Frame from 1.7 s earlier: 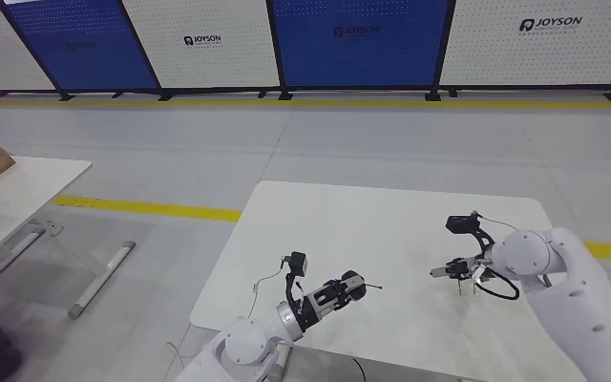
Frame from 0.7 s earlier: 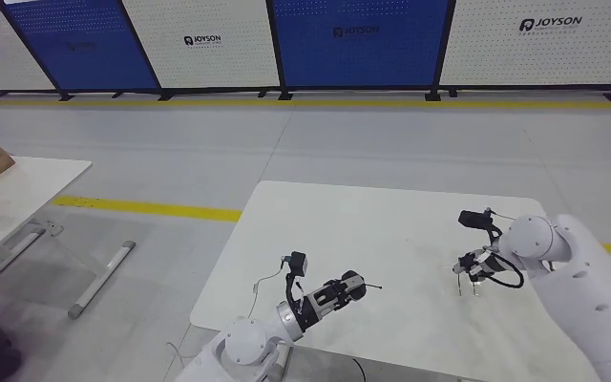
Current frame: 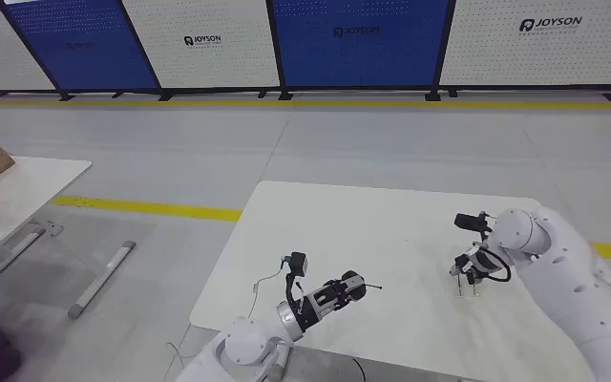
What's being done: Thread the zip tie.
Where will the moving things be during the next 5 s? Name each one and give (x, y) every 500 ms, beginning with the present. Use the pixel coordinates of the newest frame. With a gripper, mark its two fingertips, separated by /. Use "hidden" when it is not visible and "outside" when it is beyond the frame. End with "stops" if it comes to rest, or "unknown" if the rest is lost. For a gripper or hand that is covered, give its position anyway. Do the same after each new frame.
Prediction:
black zip tie: (364, 284) (364, 284) (364, 284) (364, 284) (364, 284) (364, 284) (364, 282) (365, 274) (365, 265) stops
black zip tie: (458, 280) (458, 278) (457, 275) (457, 269) (461, 267) (446, 259) (433, 252) stops
robot's left gripper: (364, 276)/(364, 276) (364, 276)/(364, 276) (364, 276)/(364, 276) (364, 276)/(364, 276) (364, 276)/(364, 276) (364, 276)/(364, 276) (364, 276)/(364, 276) (365, 255)/(365, 255) stops
robot's right gripper: (447, 273)/(467, 277) (445, 273)/(463, 277) (452, 275)/(453, 276) (452, 270)/(452, 270) (461, 266)/(462, 266) (442, 248)/(442, 248) (431, 246)/(431, 246) stops

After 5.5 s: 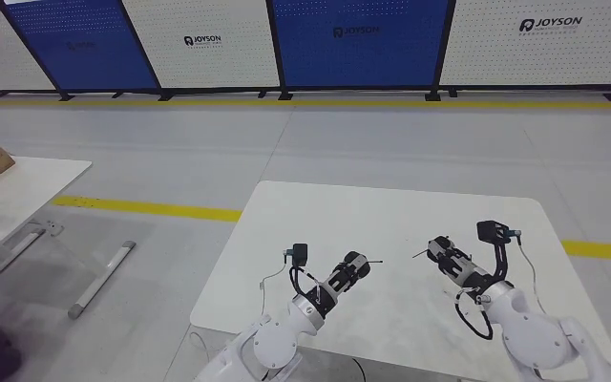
black zip tie: (431, 248) (431, 248) (420, 247) (413, 249) (407, 247) (405, 246) stops
robot's right gripper: (428, 242)/(428, 243) (428, 242)/(428, 242) (416, 242)/(417, 242) (410, 244)/(410, 244) (402, 241)/(402, 241) (403, 241)/(403, 241) (403, 240)/(403, 240) (401, 242)/(401, 242) (405, 241)/(405, 241) (401, 241)/(401, 241) (398, 241)/(399, 241)

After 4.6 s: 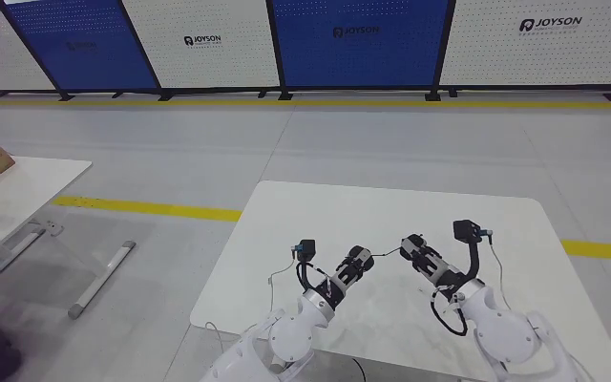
robot's right gripper: (401, 240)/(401, 240) (397, 241)/(397, 241) (398, 241)/(398, 241) (407, 239)/(408, 239) (401, 241)/(401, 241) (400, 241)/(400, 241) (394, 242)/(394, 242) (388, 244)/(389, 244) (391, 243)/(391, 243) (388, 244)/(399, 248) (389, 248)/(390, 249)

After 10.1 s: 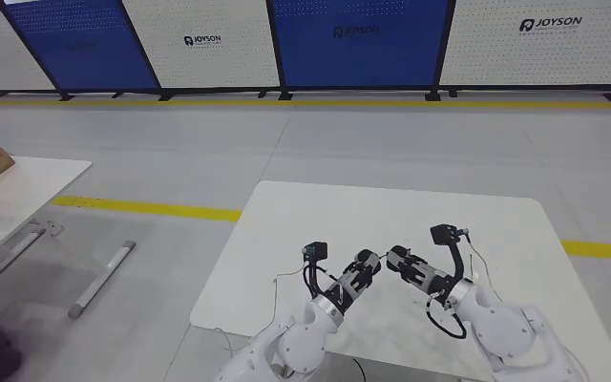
black zip tie: (365, 260) (364, 256) (362, 252) (362, 250) (361, 248) (361, 246) (361, 246) (362, 246) (365, 246) stops
black zip tie: (392, 253) (394, 251) (395, 248) (394, 246) (393, 243) (392, 241) (392, 241) (393, 241) (397, 241) (400, 243) (402, 244)
robot's left gripper: (377, 253)/(377, 253) (372, 252)/(379, 250) (372, 247)/(374, 247) (374, 247)/(374, 247) (370, 241)/(370, 241) (370, 241)/(370, 241) (370, 241)/(370, 241) (370, 241)/(370, 241) (375, 242)/(375, 242) stops
robot's right gripper: (385, 253)/(386, 253) (387, 251)/(387, 251) (389, 248)/(389, 248) (389, 248)/(390, 248) (385, 262)/(413, 261) (385, 262)/(415, 261) (385, 262)/(415, 261) (385, 262)/(415, 261) (393, 258)/(434, 253) (391, 260)/(433, 253) (387, 267)/(429, 258)

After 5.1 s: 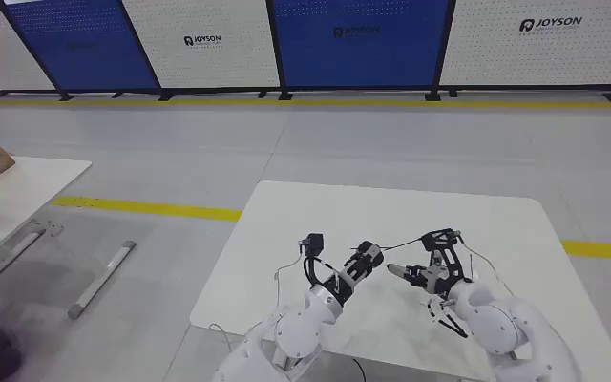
robot's right gripper: (387, 267)/(429, 258) (383, 272)/(426, 256) (382, 269)/(418, 254) (382, 266)/(417, 252) (385, 264)/(420, 252) (384, 259)/(403, 252) (381, 258)/(392, 253) (380, 257)/(391, 252) (379, 255)/(389, 251) (381, 253)/(388, 249) (383, 249)/(384, 248)

